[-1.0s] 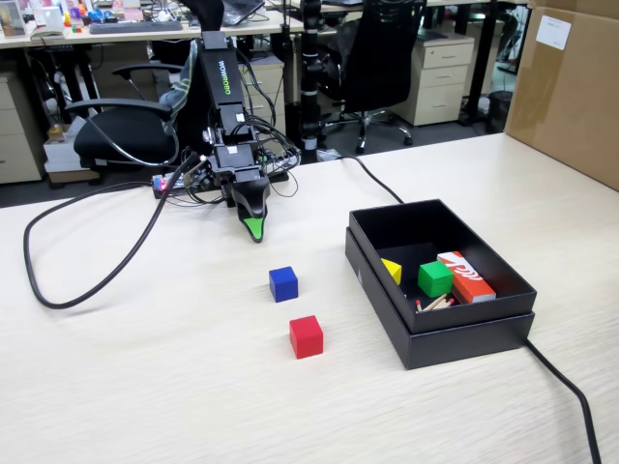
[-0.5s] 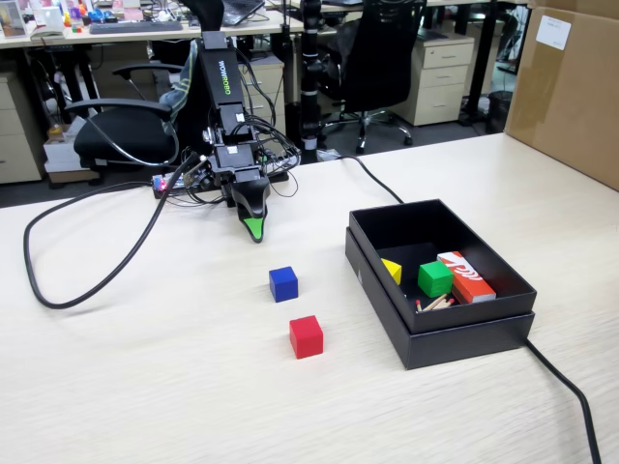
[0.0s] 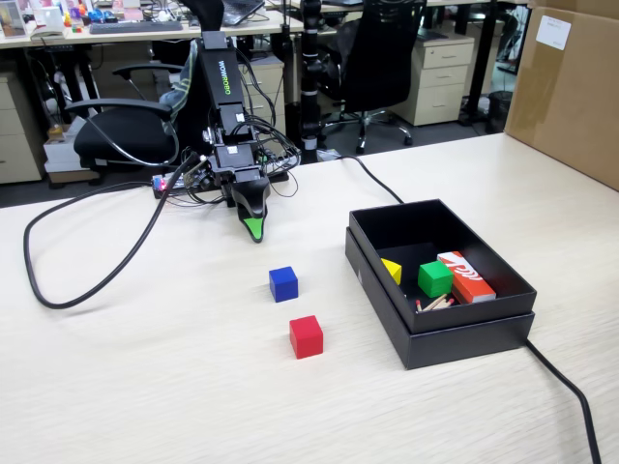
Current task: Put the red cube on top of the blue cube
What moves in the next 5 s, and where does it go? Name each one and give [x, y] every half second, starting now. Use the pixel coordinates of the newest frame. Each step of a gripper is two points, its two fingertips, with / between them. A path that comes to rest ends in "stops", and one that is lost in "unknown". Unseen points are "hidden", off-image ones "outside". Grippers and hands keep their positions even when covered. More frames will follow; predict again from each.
red cube: [306, 336] [306, 336] [306, 336] [306, 336] [306, 336] [306, 336] [306, 336] [306, 336] [306, 336] [301, 306] [297, 276]
black robot gripper: [258, 241]/[260, 217] [258, 241]/[260, 217] [258, 241]/[260, 217] [260, 236]/[262, 212] [266, 210]/[270, 188] [280, 215]/[286, 192] [293, 282]/[304, 280] [299, 324]/[313, 334] [301, 333]/[314, 345] [297, 304]/[308, 317] [294, 276]/[301, 289]

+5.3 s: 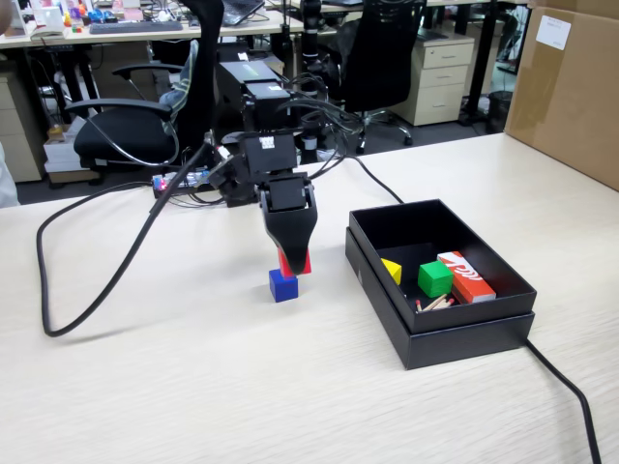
red cube: [294, 258] [287, 253] [280, 248] [280, 253] [281, 257] stops
black robot gripper: [292, 259]/[297, 272] [285, 255]/[289, 268] [279, 251]/[281, 264] [279, 255]/[284, 268] [280, 258]/[287, 272] [280, 261]/[290, 276] [270, 244]/[278, 253] [260, 227]/[266, 229] [255, 221]/[259, 215] [256, 233]/[261, 215] [257, 242]/[262, 215]

